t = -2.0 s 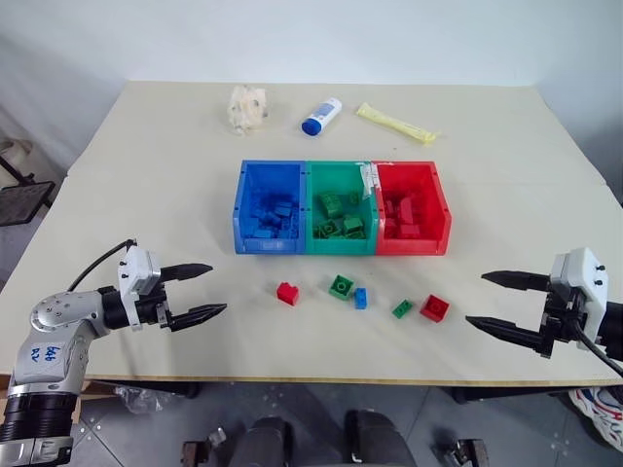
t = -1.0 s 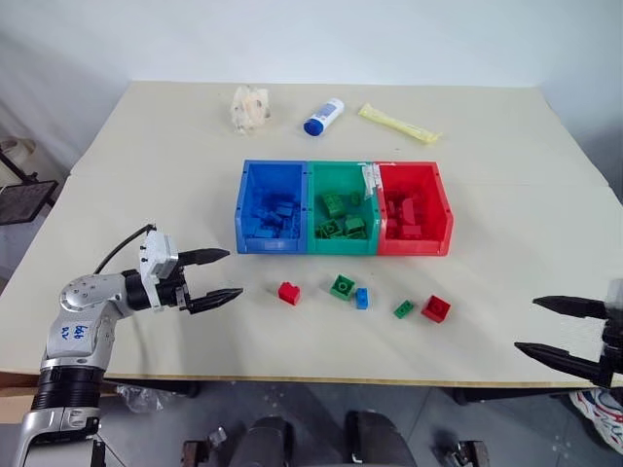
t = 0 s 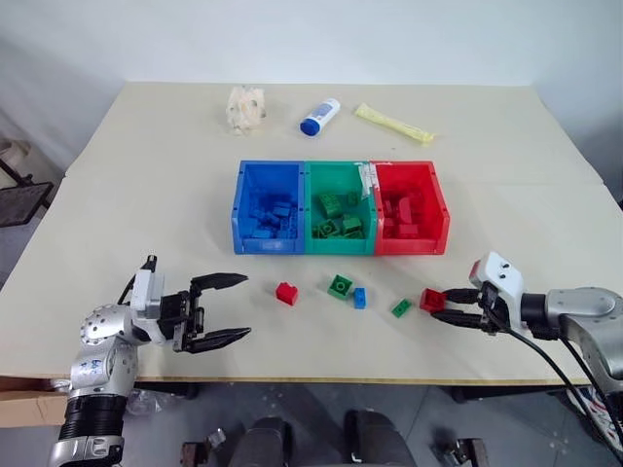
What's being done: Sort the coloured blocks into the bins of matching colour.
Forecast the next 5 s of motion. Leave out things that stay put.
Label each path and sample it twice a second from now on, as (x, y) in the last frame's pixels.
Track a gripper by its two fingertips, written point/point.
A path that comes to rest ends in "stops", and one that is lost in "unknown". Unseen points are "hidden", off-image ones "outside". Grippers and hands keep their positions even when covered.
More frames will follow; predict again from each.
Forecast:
large red square block: (432, 301) (430, 241) (400, 202) (398, 197) (394, 196) (393, 196) (393, 196) (393, 196) hidden hidden (391, 196)
small green block: (403, 308) (403, 308) (403, 308) (407, 310) (403, 309) (402, 308) (400, 309) (392, 276) (356, 213) (350, 215) (349, 214)
left gripper: (249, 278)/(252, 329) (255, 274)/(257, 326) (257, 266)/(260, 316) (254, 259)/(258, 307) (252, 263)/(256, 311) (255, 287)/(254, 338) (254, 291)/(253, 341) (253, 280)/(254, 330) (256, 278)/(257, 328) (245, 274)/(247, 322) (231, 269)/(235, 316)
right gripper: (441, 294)/(429, 313) (439, 239)/(422, 257) (434, 197)/(410, 228) (465, 283)/(458, 326) (446, 284)/(441, 330) (399, 293)/(395, 335) (392, 298)/(391, 317) (386, 264)/(382, 283) (357, 200)/(348, 220) (406, 242)/(396, 276) (469, 297)/(462, 341)

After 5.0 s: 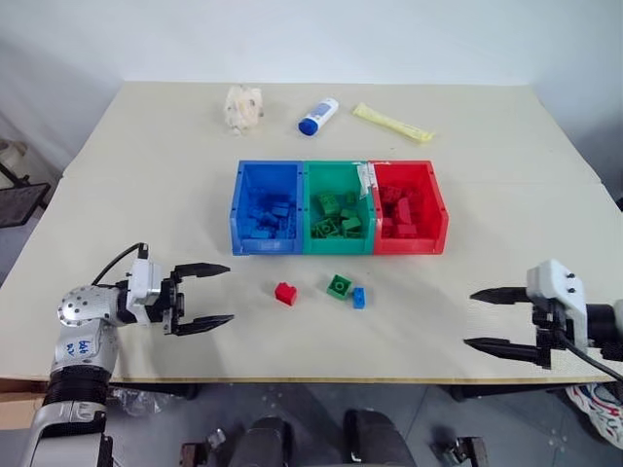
small blue block: (360, 298) (360, 298) (360, 298) (332, 266) (296, 232) (261, 198) stops
large green square block: (341, 287) (341, 287) (341, 287) (337, 286) (336, 286) (334, 285) (335, 285) (338, 285) (340, 285) (338, 273) (331, 247)
left gripper: (231, 269)/(235, 316) (237, 275)/(240, 324) (240, 291)/(242, 342) (243, 288)/(245, 339) (245, 281)/(248, 331) (248, 273)/(251, 323) (249, 275)/(251, 324) (248, 279)/(250, 328) (247, 285)/(249, 336) (247, 286)/(249, 337) (235, 287)/(239, 337)
right gripper: (469, 297)/(462, 341) (398, 273)/(390, 316) (359, 277)/(349, 311) (353, 264)/(345, 295) (346, 246)/(336, 283) (340, 228)/(328, 270) (371, 260)/(366, 304) (359, 263)/(353, 303) (349, 267)/(339, 303) (344, 264)/(335, 286) (376, 266)/(370, 297)

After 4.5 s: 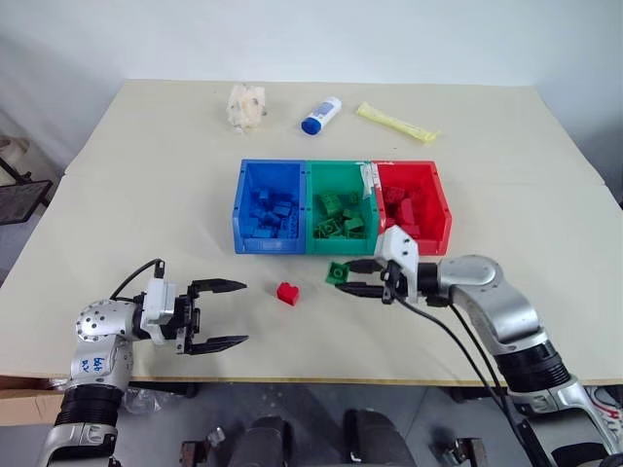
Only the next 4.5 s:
large red square block: (393, 196) (391, 195) (388, 195) (390, 196) (397, 196) (411, 197) (415, 199) (414, 198) (408, 196) (405, 196)
small green block: (350, 214) (348, 214) (345, 213) (348, 213) (354, 213) (367, 214) (370, 215) hidden hidden (362, 213)
small blue block: (264, 197) (261, 197) (259, 197) (261, 197) (268, 197) (281, 196) (285, 195) (283, 195) (278, 194) (275, 194)
large green square block: (338, 273) (331, 247) (324, 220) (322, 204) (329, 204) (343, 204) (346, 205) hidden hidden (338, 204)
small red block: (287, 293) (285, 293) (283, 294) (285, 294) (291, 293) (301, 288) (327, 279) (402, 226) (409, 202) (405, 204)
left gripper: (247, 286)/(249, 337) (235, 287)/(239, 337) (223, 288)/(229, 337) (199, 303)/(208, 350) (256, 298)/(274, 341) (300, 266)/(314, 298) (331, 265)/(340, 286) (406, 212)/(418, 234) (406, 185)/(425, 226) (295, 234)/(303, 273)
right gripper: (344, 264)/(335, 286) (376, 266)/(370, 297) (408, 267)/(404, 307) (431, 267)/(429, 310) (423, 260)/(422, 305) (417, 259)/(412, 305) (433, 256)/(421, 297) (466, 254)/(443, 291) (460, 252)/(435, 289) (452, 253)/(433, 293)

